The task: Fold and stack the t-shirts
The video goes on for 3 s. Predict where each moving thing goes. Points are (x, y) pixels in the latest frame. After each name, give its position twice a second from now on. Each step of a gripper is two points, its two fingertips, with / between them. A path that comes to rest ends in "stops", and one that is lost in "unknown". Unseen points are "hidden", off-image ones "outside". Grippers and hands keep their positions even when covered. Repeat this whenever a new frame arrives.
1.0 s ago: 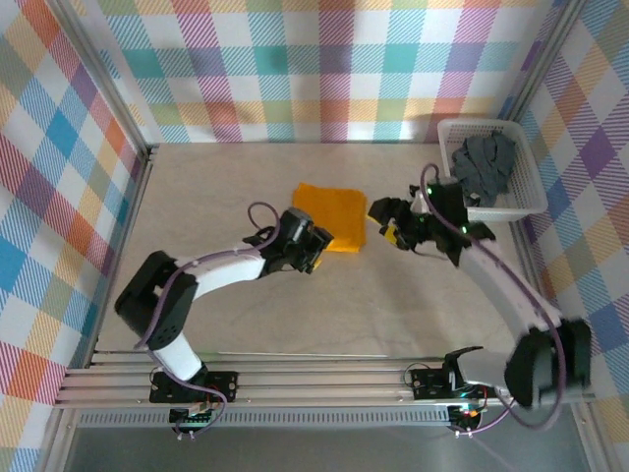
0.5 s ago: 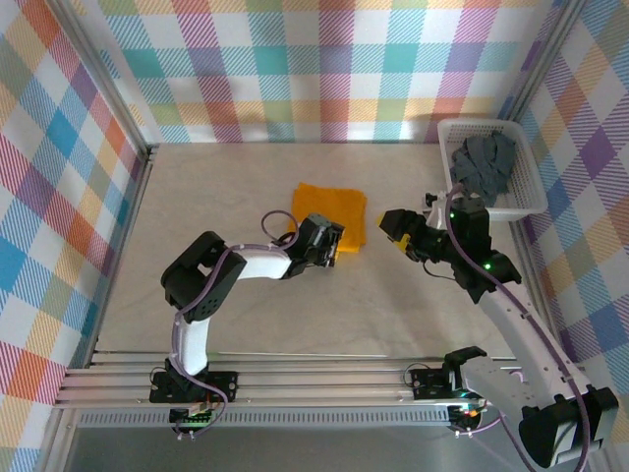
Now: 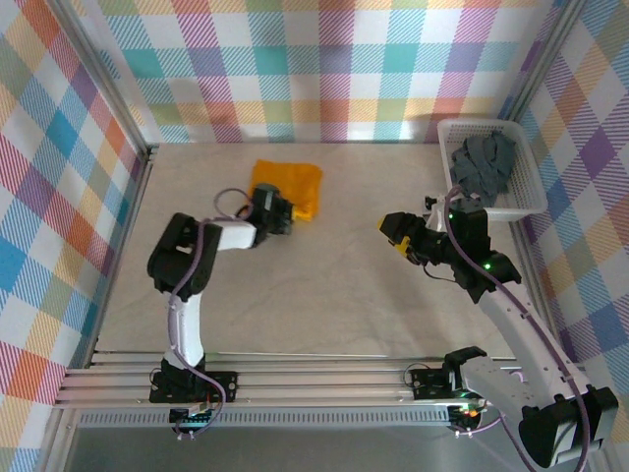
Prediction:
folded orange t-shirt: (284, 190) (235, 175) (196, 163) stops
robot's left gripper: (292, 210)/(293, 209) (209, 180)/(210, 179) (197, 202)/(210, 176) (147, 242)/(173, 212) (171, 268)/(203, 252) (184, 247)/(216, 238) (190, 238)/(223, 232)
robot's right gripper: (378, 225)/(389, 238) (375, 220)/(387, 234) (371, 208)/(389, 226) (430, 208)/(458, 218) (426, 257)/(461, 265) (428, 235)/(460, 241) (418, 220)/(451, 222)

